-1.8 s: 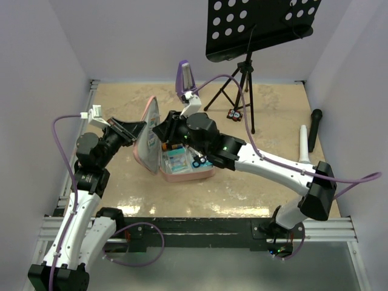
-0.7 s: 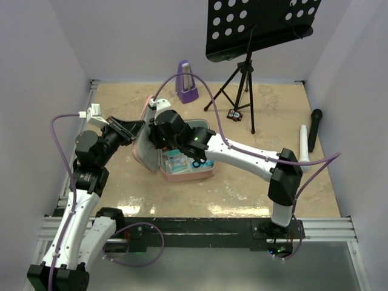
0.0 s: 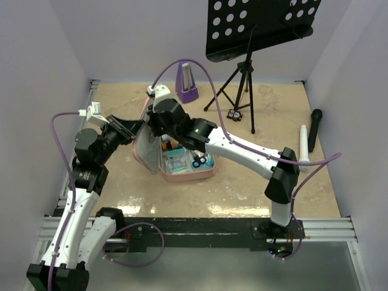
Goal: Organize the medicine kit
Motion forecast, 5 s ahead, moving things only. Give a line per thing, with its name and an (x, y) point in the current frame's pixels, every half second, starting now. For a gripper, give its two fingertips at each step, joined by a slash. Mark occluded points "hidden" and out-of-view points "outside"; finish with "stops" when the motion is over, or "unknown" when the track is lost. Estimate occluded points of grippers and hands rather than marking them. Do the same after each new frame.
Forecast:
pink medicine kit case: (175, 147) (175, 147) (175, 147) (175, 147) (175, 147) (174, 148) (173, 149) (175, 152) (178, 155) (182, 157) (182, 157)
robot's left gripper: (142, 121)/(143, 120) (143, 121)/(144, 120) (143, 121)/(144, 120) (142, 121)/(143, 121) (142, 121)/(143, 120) (140, 125)/(141, 125) (138, 129)/(139, 129) (144, 129)/(145, 128) (153, 131)/(156, 130) (159, 137)/(168, 136) (145, 136)/(158, 132)
robot's right gripper: (150, 122)/(150, 122) (155, 129)/(155, 129) (163, 127)/(163, 126) (152, 134)/(153, 134) (175, 133)/(185, 130) (204, 149)/(217, 148) (212, 157)/(216, 156) (211, 164)/(211, 164) (203, 170)/(212, 170) (206, 161)/(217, 161) (212, 147)/(219, 147)

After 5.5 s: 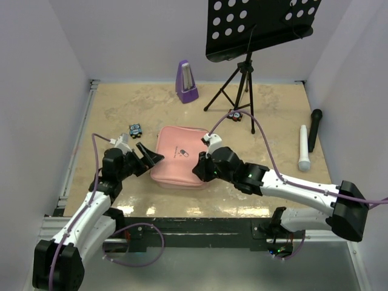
robot's left gripper: (152, 164)/(163, 156) (155, 161)/(163, 156) (158, 162)/(164, 159) (148, 148)/(159, 141) (150, 141)/(160, 133) (149, 136)/(157, 128) (141, 134)/(152, 126) (137, 127)/(149, 119) (146, 134)/(155, 127) (151, 142)/(158, 138) (150, 153)/(157, 149)
robot's right gripper: (193, 170)/(194, 170) (197, 170)/(198, 170) (208, 158)/(212, 157) (216, 147)/(226, 148) (210, 143)/(217, 143) (199, 133)/(204, 132) (197, 120)/(208, 119) (214, 150)/(214, 150) (212, 167)/(212, 167) (212, 167)/(212, 167) (216, 155)/(216, 155)

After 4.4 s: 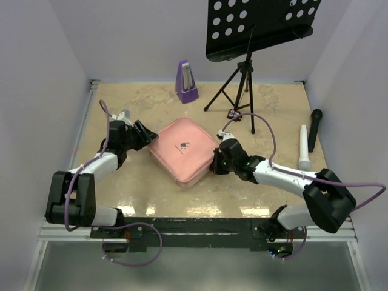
pink medicine kit case: (184, 152) (185, 151) (186, 150) (186, 150) (186, 150) (186, 150) (186, 150) (186, 150) (186, 150) (182, 148) (178, 145)
robot's left gripper: (151, 140)/(158, 136) (151, 152)/(157, 148) (139, 147)/(153, 139) (143, 148)/(156, 140) (146, 152)/(158, 145) (148, 153)/(159, 147) (148, 151)/(159, 145) (149, 153)/(160, 146) (151, 154)/(161, 147) (147, 149)/(159, 141) (140, 141)/(152, 134)
robot's right gripper: (211, 168)/(211, 168) (216, 156)/(216, 156) (211, 154)/(212, 154) (194, 190)/(204, 188) (201, 187)/(214, 187) (196, 188)/(208, 185) (195, 187)/(208, 185) (200, 181)/(211, 181) (212, 165)/(218, 167) (200, 162)/(204, 163) (197, 154)/(207, 154)

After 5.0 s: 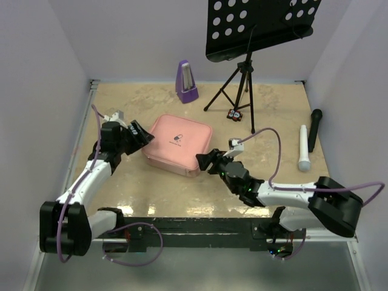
robot's left gripper: (141, 144)/(153, 136) (168, 135)/(178, 133) (181, 145)/(190, 144) (182, 144)/(191, 143) (187, 149)/(194, 149) stops
robot's right gripper: (197, 155)/(207, 155) (195, 174)/(205, 169) (191, 181)/(201, 176) (186, 178)/(196, 174) (182, 178)/(192, 174) (181, 176)/(191, 173) (179, 175)/(188, 173) (181, 174)/(187, 172) (183, 173)/(187, 172) stops

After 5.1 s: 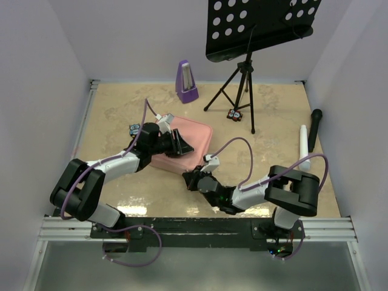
pink medicine kit case: (179, 145) (179, 145) (179, 146) (179, 146) (179, 146) (184, 145) (188, 145) (189, 145) (190, 146) stops
robot's left gripper: (188, 150)/(193, 149) (188, 150)/(192, 149) (182, 149)/(189, 148) (162, 155)/(175, 149) (157, 168)/(168, 159) (162, 163)/(168, 158) (166, 158)/(166, 158) (165, 157)/(165, 157) (154, 151)/(154, 151) (148, 150)/(162, 140) (163, 163)/(179, 154)
robot's right gripper: (184, 173)/(184, 173) (185, 173)/(185, 173) (190, 175)/(190, 175) (190, 175)/(190, 175) (190, 175)/(190, 175) (190, 176)/(190, 176) (192, 177)/(192, 177) (195, 179)/(195, 179) (197, 181)/(197, 181) stops

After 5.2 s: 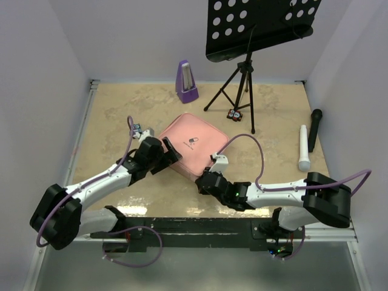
pink medicine kit case: (192, 146) (197, 145) (200, 144) (198, 143) (193, 142) (188, 141) (181, 139) (176, 139) stops
robot's left gripper: (164, 164)/(180, 155) (174, 153)/(177, 152) (176, 149)/(176, 149) (173, 147)/(173, 147) (168, 146)/(168, 146) (163, 145)/(163, 145) (156, 143)/(156, 143) (149, 139)/(149, 139) (144, 145)/(152, 141) (151, 156)/(157, 154) (155, 162)/(161, 160)
robot's right gripper: (197, 181)/(197, 181) (195, 181)/(195, 181) (194, 180)/(194, 180) (193, 179)/(193, 179) (194, 178)/(194, 178) (196, 172)/(196, 172) (205, 172)/(205, 172) (208, 173)/(209, 173) (192, 168)/(202, 166) (183, 171)/(191, 168) (174, 177)/(184, 171)

